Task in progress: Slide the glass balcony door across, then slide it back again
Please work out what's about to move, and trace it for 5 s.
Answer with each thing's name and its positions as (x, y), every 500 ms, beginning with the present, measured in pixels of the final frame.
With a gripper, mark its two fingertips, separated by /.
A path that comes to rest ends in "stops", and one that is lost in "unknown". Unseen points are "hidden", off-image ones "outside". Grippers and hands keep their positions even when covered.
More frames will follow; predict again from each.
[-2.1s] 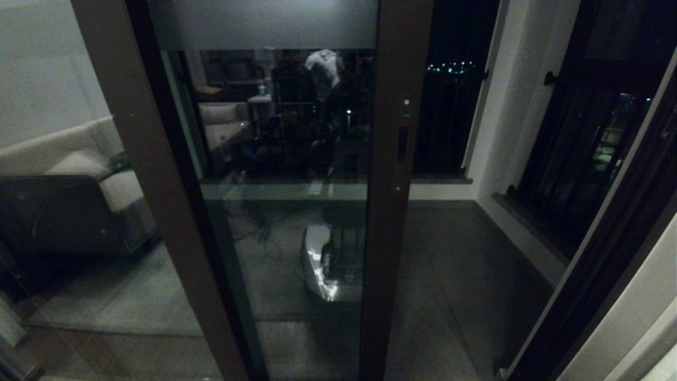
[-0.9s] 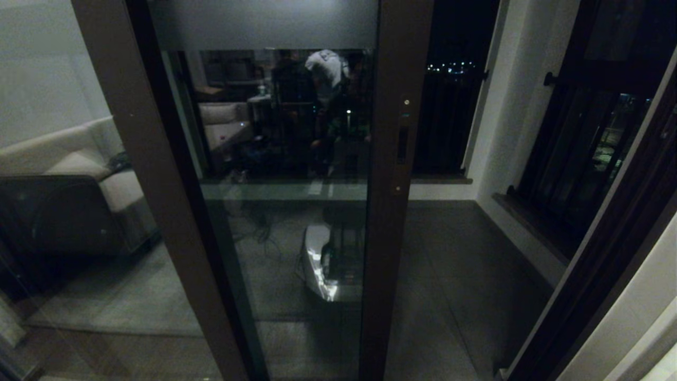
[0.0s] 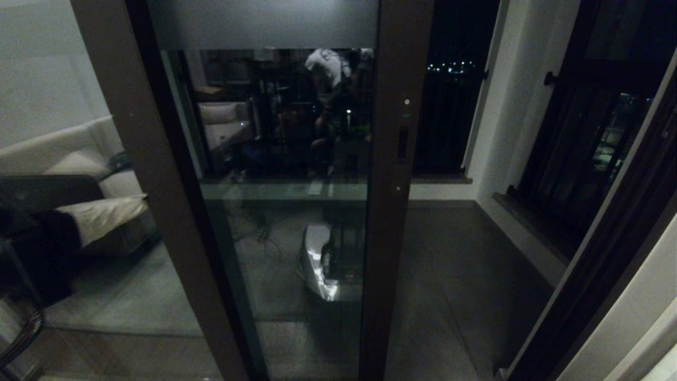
robot's left gripper: (156, 185)/(158, 185) (285, 110)/(287, 110) (350, 102)/(352, 102) (402, 97)/(405, 97) (422, 111)/(424, 111) (440, 116)/(442, 116) (436, 146)/(438, 146) (418, 157)/(420, 157) (407, 158)/(409, 158) (398, 156)/(400, 156) (391, 154)/(393, 154)

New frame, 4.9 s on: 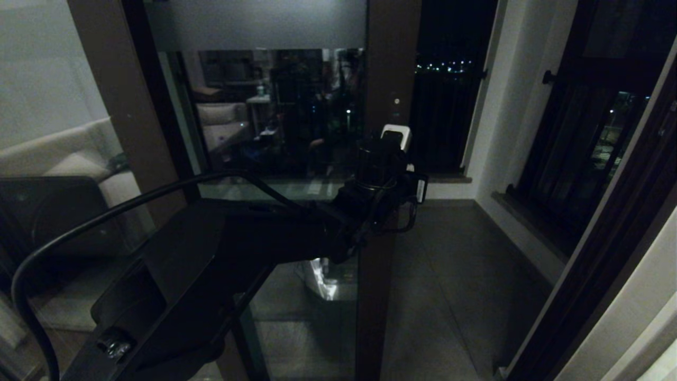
sliding glass door: (282, 182) (280, 182) (278, 182) (274, 182) (269, 182) (260, 182) (246, 182) (234, 182) (228, 182) stops
robot's left gripper: (393, 155)/(394, 155) (389, 153)/(390, 153) (385, 152)/(387, 152) (381, 154)/(382, 154) (373, 155)/(375, 155) (356, 154)/(357, 154) (339, 151)/(341, 151) (330, 150)/(331, 150) (325, 152)/(326, 152) (308, 148)/(309, 148) (301, 147)/(302, 147)

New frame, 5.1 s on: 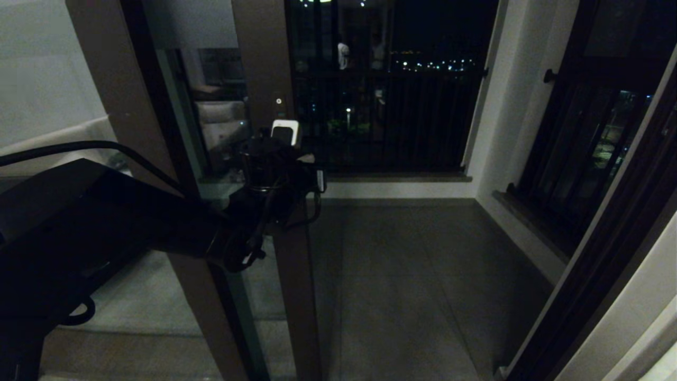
sliding glass door: (223, 182) (219, 182) (214, 182) (209, 182) (205, 182) (202, 182) (199, 182) (195, 182) (194, 182) stops
robot's left gripper: (300, 147)/(302, 147) (294, 146)/(296, 146) (286, 147)/(287, 147) (275, 146)/(277, 146) (268, 147)/(269, 147) (261, 147)/(263, 147) (255, 146)/(256, 146) (253, 146)/(254, 146) (248, 146)/(249, 146) (243, 146)/(245, 146) (241, 146)/(242, 146)

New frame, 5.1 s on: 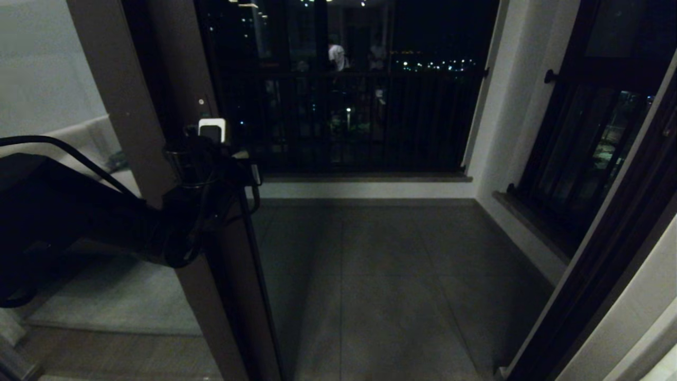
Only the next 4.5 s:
robot's left gripper: (241, 146)/(242, 146) (254, 145)/(255, 145) (257, 147)/(258, 147) (171, 162)/(173, 162) outside outside outside outside stops

